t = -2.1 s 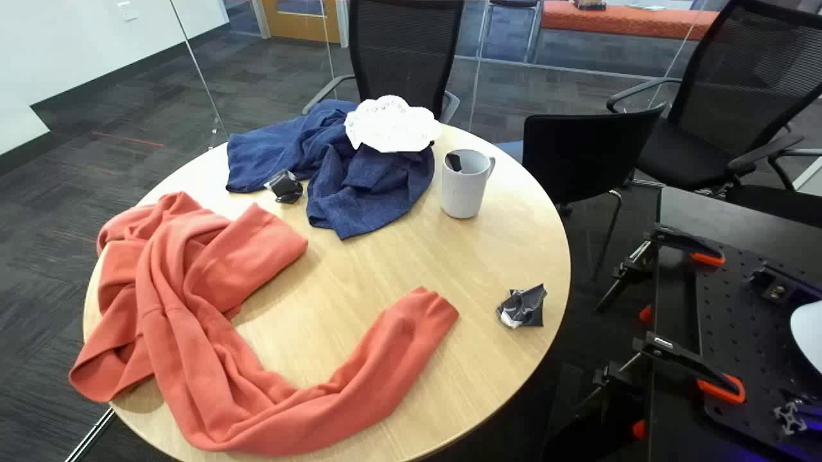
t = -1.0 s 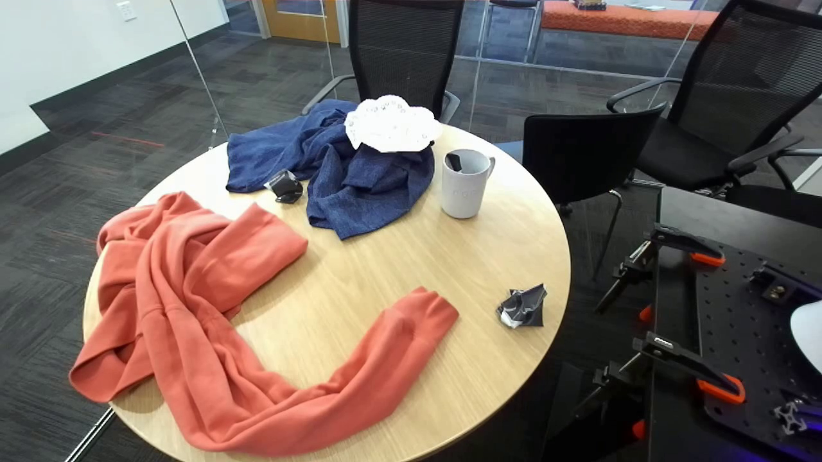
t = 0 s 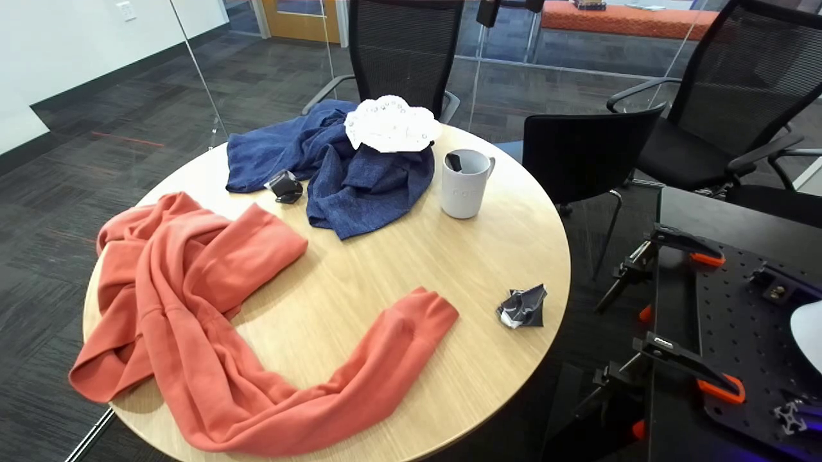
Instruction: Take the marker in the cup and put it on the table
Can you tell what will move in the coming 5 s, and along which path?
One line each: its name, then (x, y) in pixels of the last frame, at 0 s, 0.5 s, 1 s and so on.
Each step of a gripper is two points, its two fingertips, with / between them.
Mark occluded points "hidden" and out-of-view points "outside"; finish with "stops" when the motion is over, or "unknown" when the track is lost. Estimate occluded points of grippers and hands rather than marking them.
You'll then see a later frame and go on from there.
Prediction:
gripper: (529, 7)/(487, 21) (532, 8)/(489, 23) (501, 47)/(461, 63) (502, 92)/(467, 113) (496, 115)/(469, 132) (491, 132)/(470, 146) (483, 142)/(466, 155) (477, 151)/(462, 161) (473, 155)/(458, 165) (470, 157)/(454, 166) (467, 160)/(451, 169)

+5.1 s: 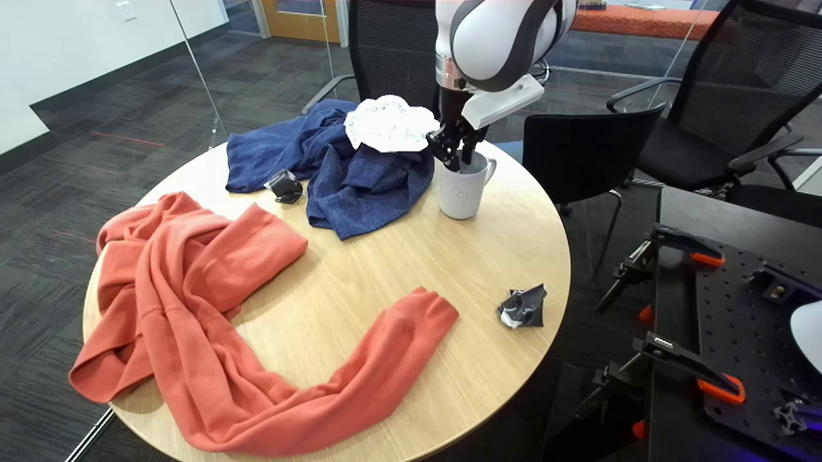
grey marker with black cap: (460, 182) (458, 180) (458, 162) (458, 126) (451, 95) (452, 128) (452, 178) (449, 199) (446, 216) (445, 228) (445, 234)
gripper: (467, 160)/(451, 169) (459, 161)/(451, 166) (458, 144)/(450, 148) (464, 91)/(455, 95) (453, 56)/(444, 60) (448, 97)/(441, 104) (445, 152)/(439, 161) (434, 190)/(430, 201) (431, 199)/(427, 210) (434, 208)/(431, 219) (435, 211)/(431, 224)

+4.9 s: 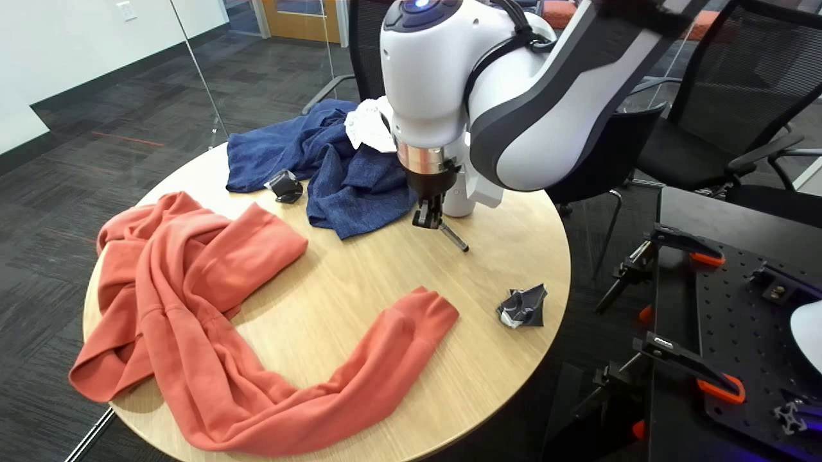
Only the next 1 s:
gripper: (436, 213)/(433, 224) (430, 198)/(420, 228) (417, 164)/(399, 205)

